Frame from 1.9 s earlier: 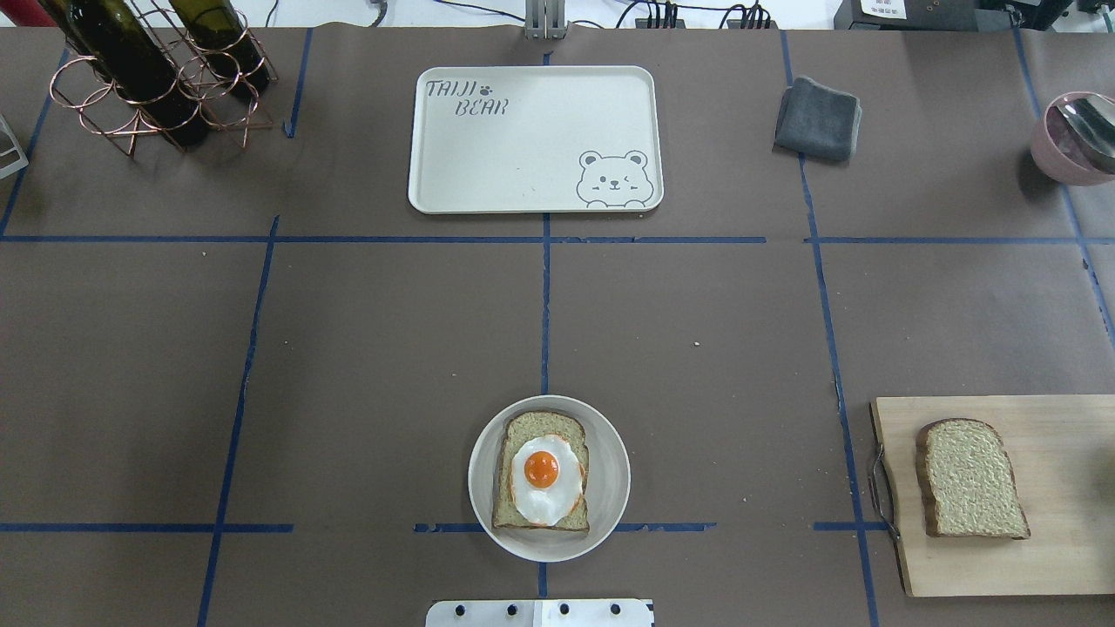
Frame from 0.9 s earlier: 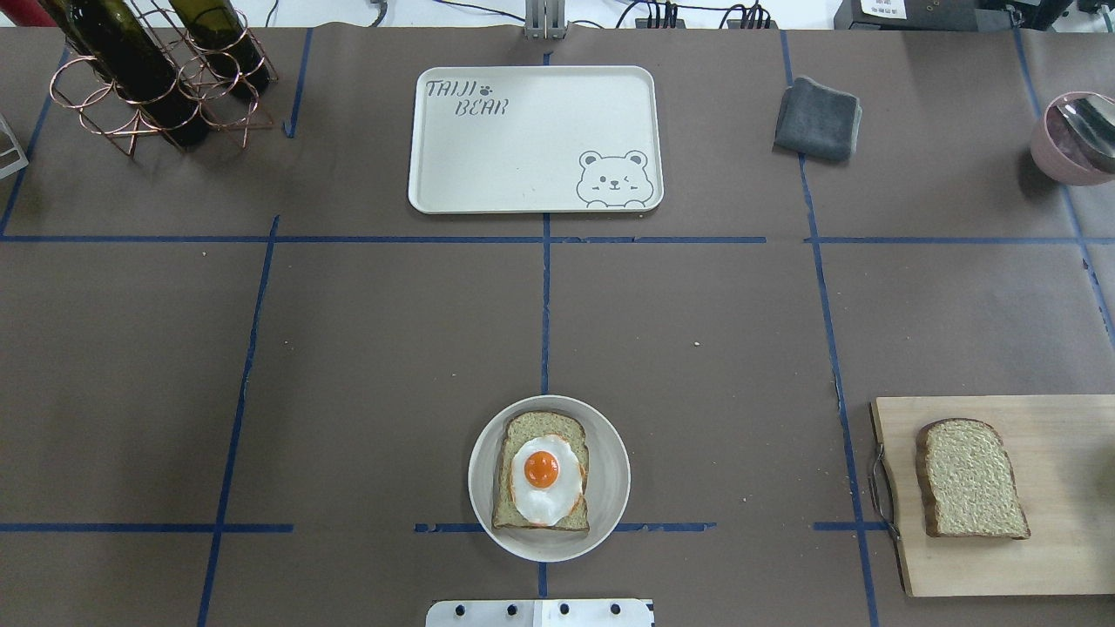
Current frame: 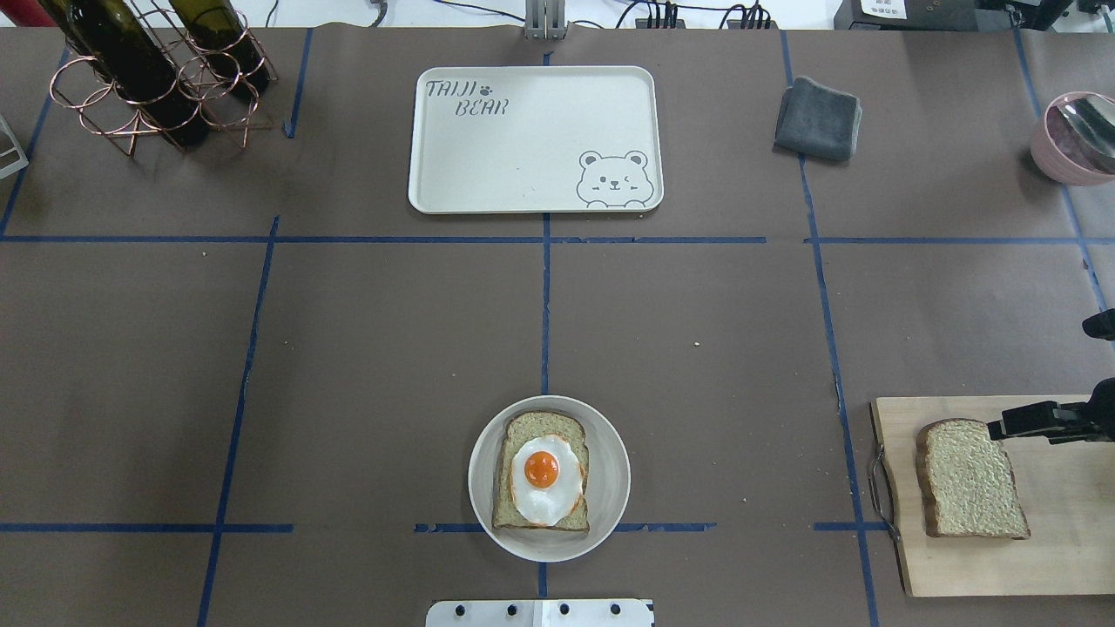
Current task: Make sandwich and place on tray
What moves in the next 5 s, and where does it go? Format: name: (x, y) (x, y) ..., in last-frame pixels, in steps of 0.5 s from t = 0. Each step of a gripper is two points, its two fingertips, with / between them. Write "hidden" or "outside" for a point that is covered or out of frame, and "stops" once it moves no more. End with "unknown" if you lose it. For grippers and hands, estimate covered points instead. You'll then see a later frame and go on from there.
plain bread slice: (970, 479) (970, 479) (970, 479) (971, 479) (973, 479) (967, 481) (955, 479) (926, 472) (889, 464) (707, 447) (586, 486)
robot's right gripper: (997, 430)/(1054, 434) (1006, 453)/(1062, 459) (986, 463)/(1040, 466) (989, 474)/(1037, 476) (989, 479)/(1030, 481) (996, 481)/(1005, 481) (988, 479)/(995, 479) (985, 481)/(988, 481) (930, 468)/(932, 468) (744, 450)/(746, 451) (619, 492)/(621, 493)

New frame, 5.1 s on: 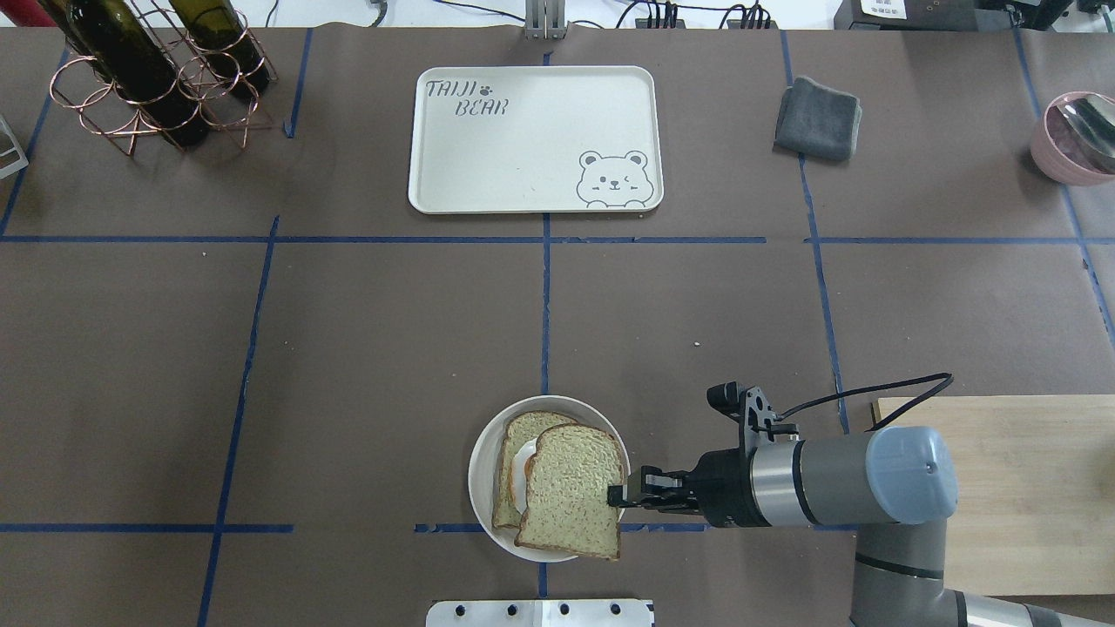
plain bread slice: (571, 491) (550, 489) (549, 469) stops
robot's left gripper: outside outside outside outside outside outside (81, 307)/(121, 308) (289, 385)/(333, 373) (400, 456)/(448, 444) (440, 479)/(475, 472) (457, 479)/(488, 474)
robot's right gripper: (613, 495)/(616, 496) (594, 492)/(596, 493) (591, 474)/(594, 475) (586, 475)/(588, 476) (574, 468)/(599, 475) (615, 425)/(661, 445) (736, 337)/(780, 366) (828, 298)/(870, 328) (840, 297)/(882, 326) stops

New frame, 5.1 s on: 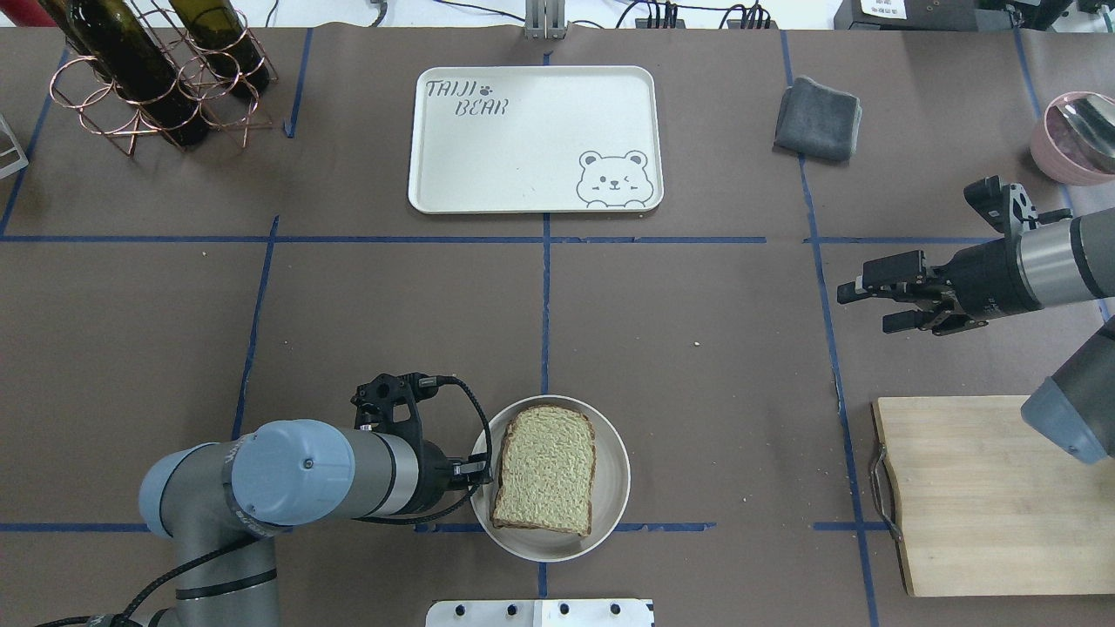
plain bread slice: (545, 470) (545, 470) (540, 467) (559, 427) (579, 386) (595, 339) (565, 226) (546, 148) (546, 136) (547, 125) (548, 125)
round white plate: (549, 477) (549, 477) (547, 476) (564, 436) (581, 396) (595, 350) (565, 238) (545, 161) (545, 149) (545, 138) (548, 136)
bread slice with egg topping: (542, 472) (542, 472) (538, 470) (557, 433) (576, 394) (592, 350) (563, 238) (544, 162) (545, 150) (545, 139) (547, 138)
robot's left gripper: (459, 479)/(489, 474) (470, 478)/(488, 475) (470, 479)/(487, 476) (494, 477)/(498, 476) (522, 469)/(525, 468) (531, 376)/(534, 374) (515, 250)/(517, 247) (512, 203)/(514, 200) (517, 196)/(518, 193) (516, 185)/(517, 182) (515, 184)/(523, 168)
robot's right gripper: (838, 298)/(881, 324) (832, 299)/(875, 325) (828, 299)/(871, 325) (827, 300)/(870, 326) (832, 304)/(875, 329) (862, 325)/(904, 348) (884, 338)/(924, 360) (901, 350)/(942, 372) stops

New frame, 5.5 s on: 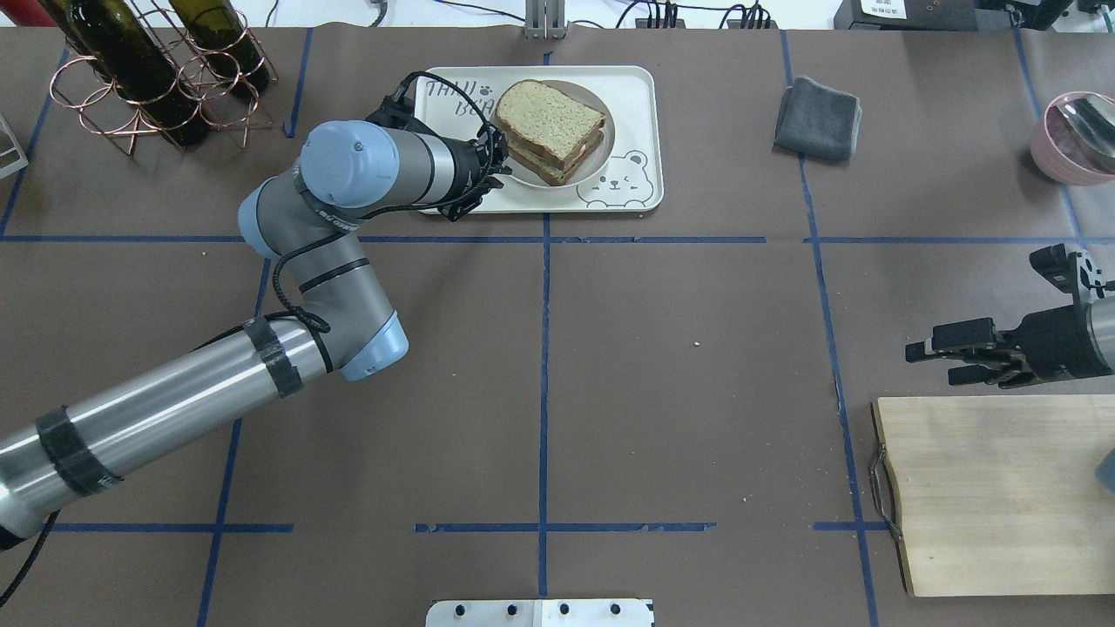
robot's left gripper: (500, 182)/(508, 170) (422, 245)/(434, 233) (237, 276)/(253, 274) (19, 276)/(35, 283) outside outside outside outside outside outside outside
robot's right gripper: (907, 355)/(947, 376) (914, 350)/(955, 371) (988, 323)/(1038, 330) (1104, 340)/outside outside outside outside outside outside outside outside

